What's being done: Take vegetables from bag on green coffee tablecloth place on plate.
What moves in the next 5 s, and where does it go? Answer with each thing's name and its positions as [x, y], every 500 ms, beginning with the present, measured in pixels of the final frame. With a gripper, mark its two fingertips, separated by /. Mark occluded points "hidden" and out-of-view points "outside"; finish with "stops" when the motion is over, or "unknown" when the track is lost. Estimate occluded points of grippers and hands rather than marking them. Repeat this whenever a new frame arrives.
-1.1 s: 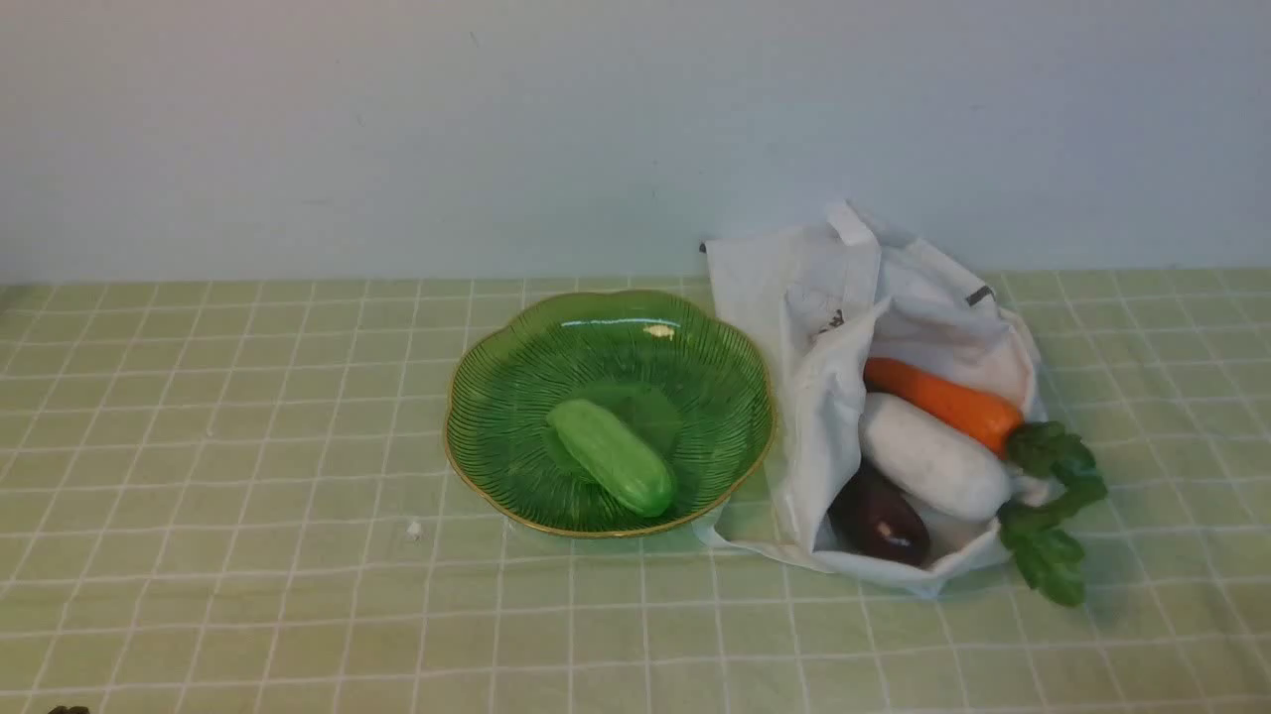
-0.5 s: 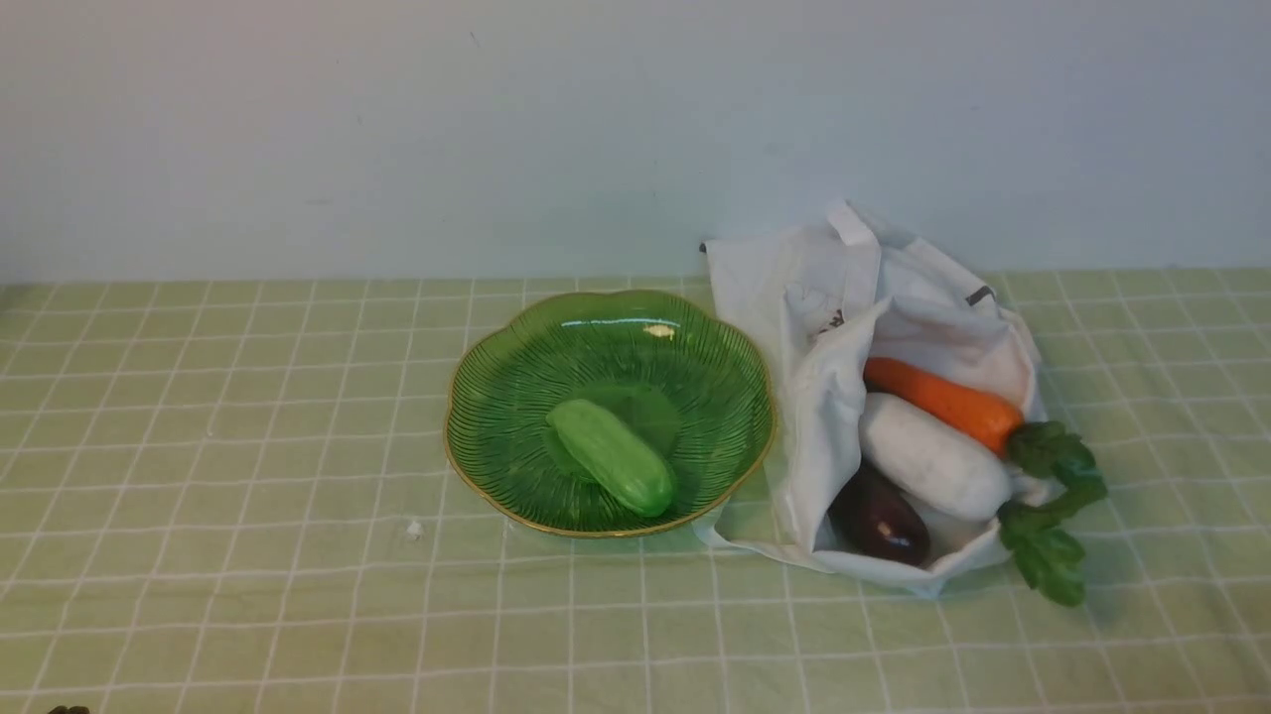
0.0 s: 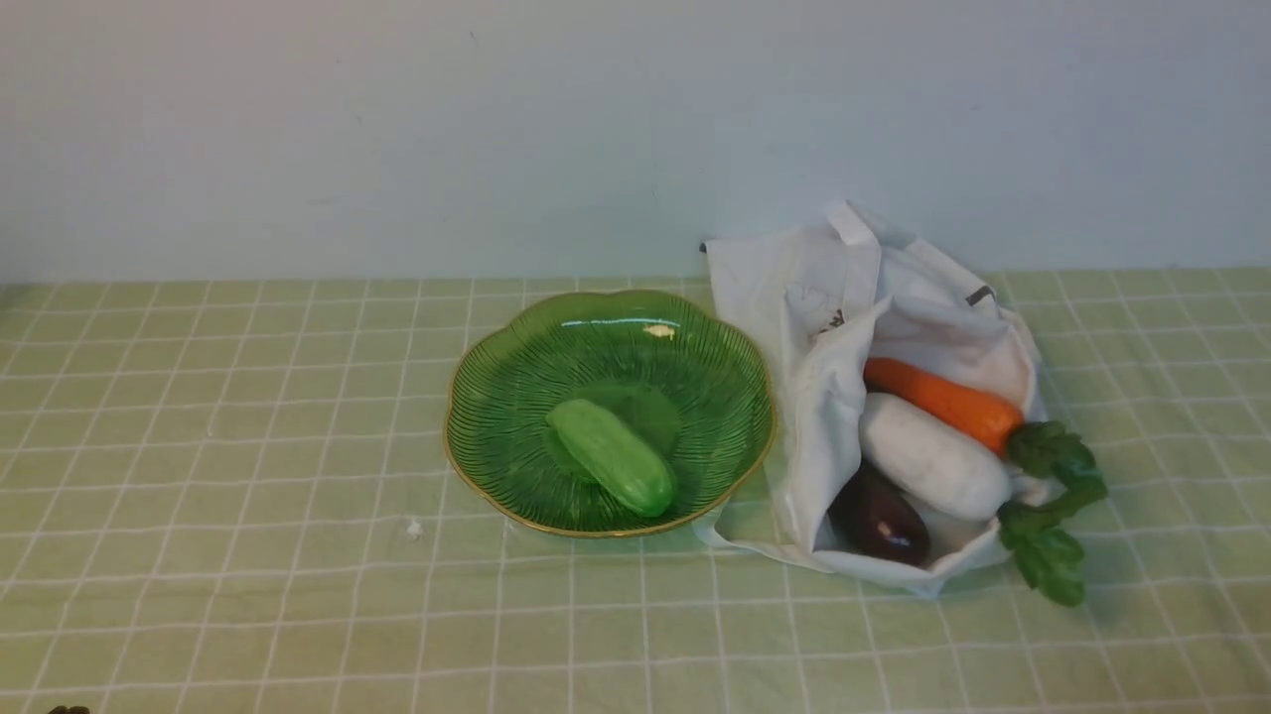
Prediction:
white radish with green leaves: [957, 474] [957, 474] [957, 474] [957, 474] [957, 474] [973, 449] [1018, 374] [1064, 300] [896, 325] [733, 422] [689, 448]
robot's right gripper: outside outside outside [1264, 505]/[1265, 505] [1004, 439]/[1052, 427] [921, 469]/[988, 438] [925, 491]/[975, 464] [1117, 326]/[1198, 299] [711, 331]/[777, 322] [670, 411]/[747, 397] [727, 172]/[783, 151]

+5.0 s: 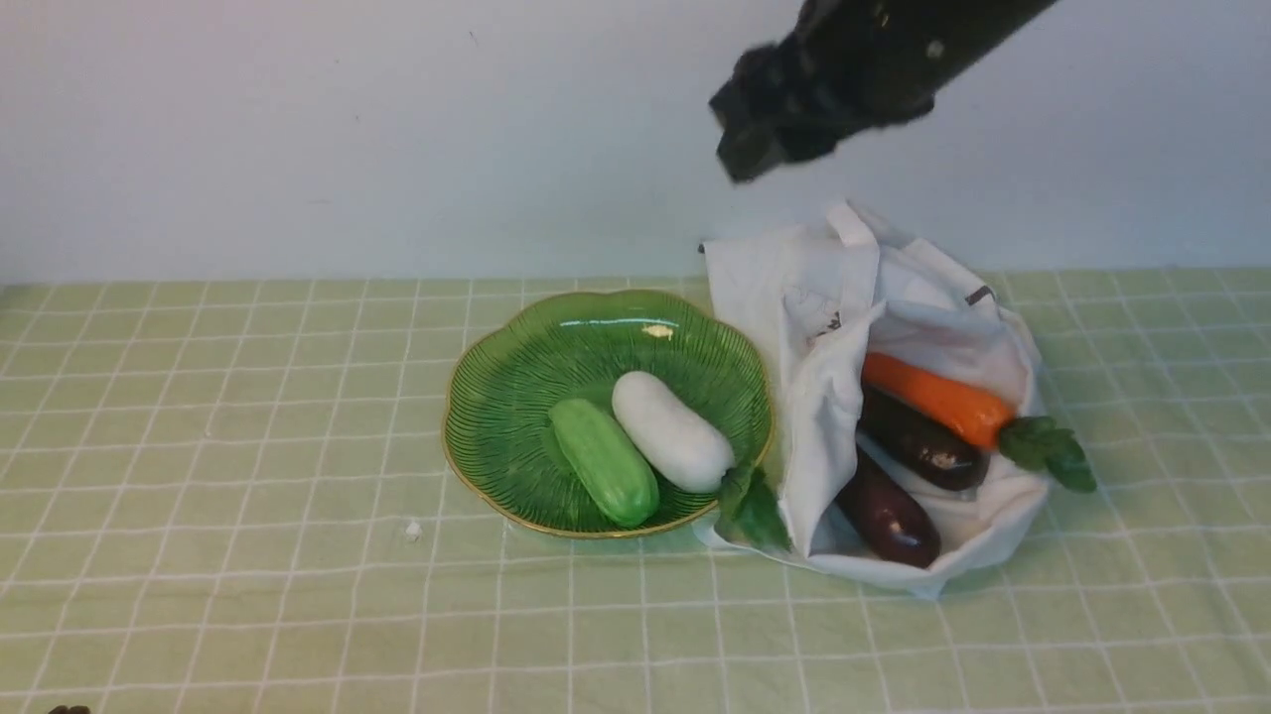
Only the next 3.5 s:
robot's right gripper: [738, 152]/[791, 131] outside [1230, 419]/[1230, 418] [1158, 484]/[1158, 484] [1155, 511]/[1155, 511] outside outside outside

